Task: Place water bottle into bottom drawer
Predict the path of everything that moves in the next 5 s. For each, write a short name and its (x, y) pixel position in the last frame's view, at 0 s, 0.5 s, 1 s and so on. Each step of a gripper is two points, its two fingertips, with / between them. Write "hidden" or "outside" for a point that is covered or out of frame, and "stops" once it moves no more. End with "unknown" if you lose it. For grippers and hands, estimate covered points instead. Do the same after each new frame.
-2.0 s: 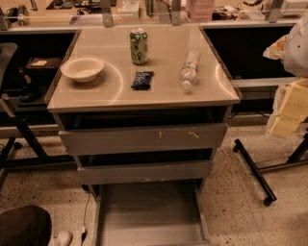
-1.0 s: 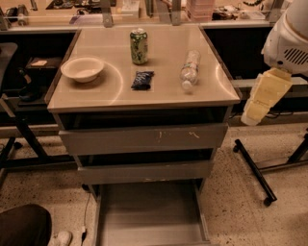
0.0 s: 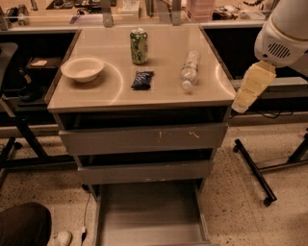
robot gripper with yellow fingers: (238, 110)/(261, 51) (218, 99)/(244, 50) (203, 92)/(230, 49) (197, 91)/(226, 50) (179, 88)/(213, 52) (165, 80)/(208, 52) (162, 76)/(205, 50) (162, 75)/(205, 51) (164, 74)/(206, 52) (165, 78)/(205, 56) (167, 81)/(202, 61)

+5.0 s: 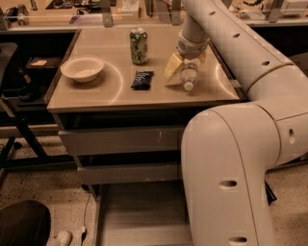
clear plastic water bottle: (189, 70) (185, 71) (186, 71) (191, 70) (196, 74) (199, 80) (202, 87) (201, 110) (201, 119) (201, 133) (197, 154)
robot gripper with yellow fingers: (167, 81)/(202, 61) (176, 81)/(195, 67) (178, 80)/(193, 68) (182, 78)/(197, 66) (186, 80)/(201, 68) (189, 86)/(204, 74) (191, 94)/(208, 81) (188, 117)/(207, 103) (188, 125)/(207, 112) (188, 138)/(207, 125) (185, 159)/(203, 147)

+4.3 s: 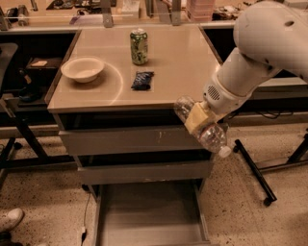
clear plastic water bottle: (202, 125) (198, 147) (195, 169) (189, 188) (180, 203) (172, 214) (169, 217) (165, 220) (164, 222) (160, 222) (155, 223)
robot gripper with yellow fingers: (190, 132)/(208, 118) (186, 152)/(205, 140) (182, 172)/(201, 161) (177, 190)/(195, 181) (169, 204)/(186, 196) (163, 214)/(179, 207) (160, 218)/(176, 212) (156, 221)/(172, 216) (155, 223)/(172, 219) (151, 221)/(167, 219) (147, 222)/(162, 223)

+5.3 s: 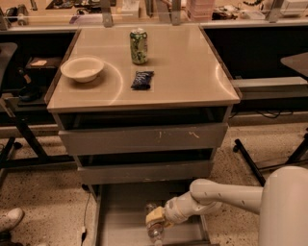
clear plastic water bottle: (154, 224) (151, 226) (150, 224) (151, 221) (153, 218) (153, 217) (152, 218) (152, 218) (152, 219) (143, 214) (116, 197)
robot gripper with yellow fingers: (146, 223)/(161, 224) (143, 223)/(157, 226) (143, 220)/(157, 225) (145, 216)/(158, 222) (146, 212)/(159, 219) (146, 212)/(159, 219) (146, 213)/(159, 220) (145, 213)/(158, 221) (145, 212)/(159, 222) (143, 210)/(161, 224) (141, 204)/(166, 229)

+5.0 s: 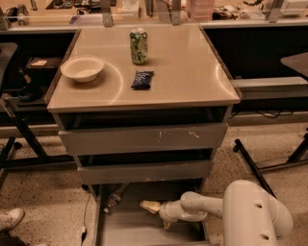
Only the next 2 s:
robot gripper with yellow fingers: (141, 204)/(166, 229) (144, 194)/(169, 223) (149, 188)/(174, 219) (156, 183)/(180, 217) (163, 178)/(186, 215)

